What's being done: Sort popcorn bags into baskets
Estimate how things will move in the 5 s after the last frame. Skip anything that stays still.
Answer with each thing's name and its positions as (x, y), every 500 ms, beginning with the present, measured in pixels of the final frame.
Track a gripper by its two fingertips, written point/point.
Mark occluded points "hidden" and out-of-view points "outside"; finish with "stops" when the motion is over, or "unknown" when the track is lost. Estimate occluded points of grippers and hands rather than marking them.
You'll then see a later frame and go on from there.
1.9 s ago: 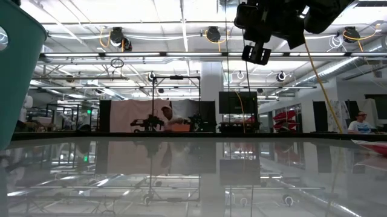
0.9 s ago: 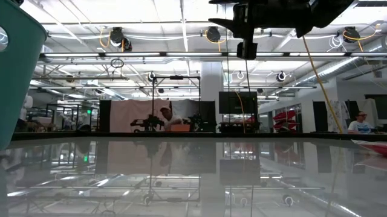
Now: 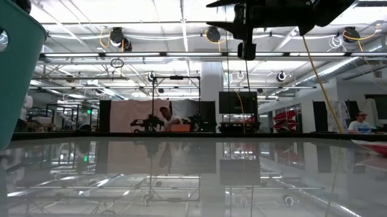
red popcorn bag: (380, 148) (380, 148) (380, 148) (380, 148) (380, 148) (376, 150) (351, 148) stops
robot's left gripper: outside outside outside outside outside outside (116, 11)/outside (123, 10)/outside (125, 8)/outside (120, 4)/outside (120, 4)/outside
robot's right gripper: (206, 8)/(207, 22) (206, 5)/(207, 20) (239, 10)/(244, 26) (349, 20)/(355, 40) outside outside (277, 119)/(282, 131) (318, 87)/(322, 99) (344, 113)/(348, 125) (278, 120)/(285, 132) (349, 134)/(354, 143)

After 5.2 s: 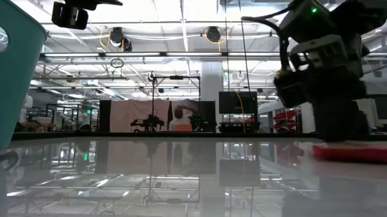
red popcorn bag: (354, 151) (354, 151) (354, 150) (353, 148) (352, 145) (320, 120) (258, 74) (232, 41) (218, 13) (254, 78) (290, 144)
robot's left gripper: (120, 3)/outside (119, 0)/outside (123, 5)/outside (124, 1)/outside (135, 8)/outside (161, 10)/outside (189, 43)/(197, 10) (184, 11)/outside (177, 3)/outside (179, 13)/outside (177, 19)/outside
robot's right gripper: (315, 142)/(323, 152) (331, 97)/(337, 112) outside outside outside (376, 120)/(376, 120) (287, 58)/(287, 58) outside outside outside (268, 30)/(268, 30)

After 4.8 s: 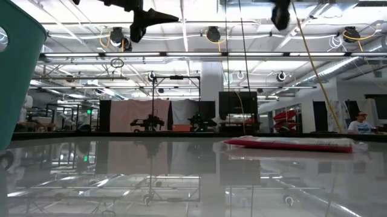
red popcorn bag: (290, 144) (290, 144) (290, 144) (288, 144) (285, 144) (284, 142) (290, 134) (280, 84) (263, 49) (254, 42) (258, 36)
robot's left gripper: (178, 19)/outside (177, 14)/outside (177, 13)/outside (176, 14)/outside (176, 16)/outside (178, 22)/(182, 4) (179, 20)/(183, 2) (180, 4)/outside (192, 12)/outside (193, 29)/(196, 5) (230, 40)/(234, 17)
robot's right gripper: outside (333, 71)/(328, 78) (376, 115)/(338, 124) (363, 142)/(325, 138) (343, 137)/(308, 130) (343, 149)/(331, 147) (328, 126)/(328, 126) (298, 45)/(298, 45) (266, 6)/(266, 6) outside outside

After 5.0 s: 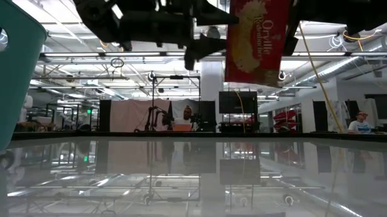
red popcorn bag: (258, 36) (254, 30) (225, 24) (162, 36) (142, 26) (130, 17) (128, 12) (131, 17) (134, 21) hidden hidden
robot's left gripper: (230, 40)/(234, 17) (239, 29)/(239, 27) (219, 20)/(219, 18) (159, 34)/(160, 32) (128, 13)/(128, 10) (128, 16)/(129, 12) (127, 9)/(127, 5) (129, 11)/(129, 8) (130, 14)/(130, 11) (134, 12)/outside outside
robot's right gripper: outside outside (270, 9)/(272, 20) outside/(213, 4) outside/(187, 22) outside/(188, 16) outside/(184, 17) (150, 1)/(157, 31) (153, 15)/(153, 17) outside outside

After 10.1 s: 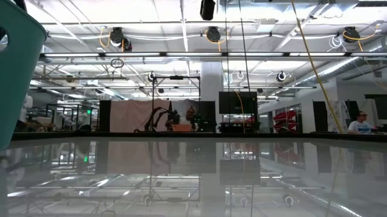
robot's right gripper: outside outside outside outside outside outside outside outside outside outside (224, 3)/(224, 3)

